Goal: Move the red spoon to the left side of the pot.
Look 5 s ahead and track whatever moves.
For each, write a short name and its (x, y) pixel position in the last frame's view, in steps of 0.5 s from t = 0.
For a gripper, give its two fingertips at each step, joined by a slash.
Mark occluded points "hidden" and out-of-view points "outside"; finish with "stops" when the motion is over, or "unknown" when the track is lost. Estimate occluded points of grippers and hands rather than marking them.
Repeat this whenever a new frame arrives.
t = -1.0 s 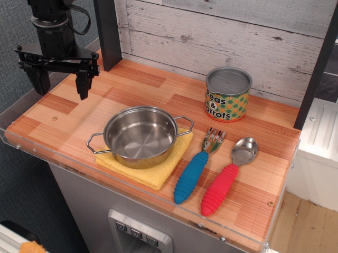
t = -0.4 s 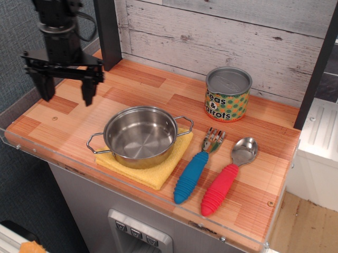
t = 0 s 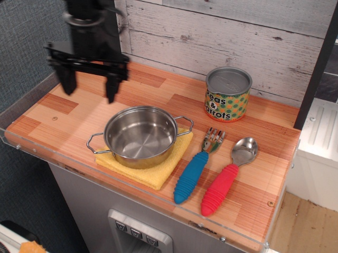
red-handled spoon: (228, 176) (228, 176) (228, 176) (228, 176) (228, 176) (230, 176) (237, 180) (223, 169) (205, 147) (156, 128) (116, 113)
black robot gripper: (69, 94)/(111, 103) (134, 110)/(176, 124) (184, 134)/(226, 153) (209, 156)/(250, 178) (214, 167)/(254, 190) (217, 172)/(253, 193) (228, 177)/(247, 189) (215, 164)/(233, 176) (201, 141)/(219, 151) (151, 123)/(169, 131) (111, 110)/(129, 118)

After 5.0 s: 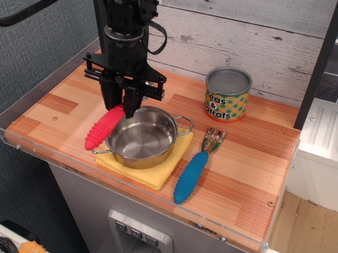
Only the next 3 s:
red-handled spoon: (116, 113) (100, 112) (84, 111) (89, 116) (89, 119) stops
black robot gripper: (111, 110)/(129, 118) (96, 109)/(112, 116) (81, 108)/(96, 115) (83, 113)/(99, 120) (81, 114)/(99, 122) (75, 106)/(101, 116) (66, 95)/(99, 107)

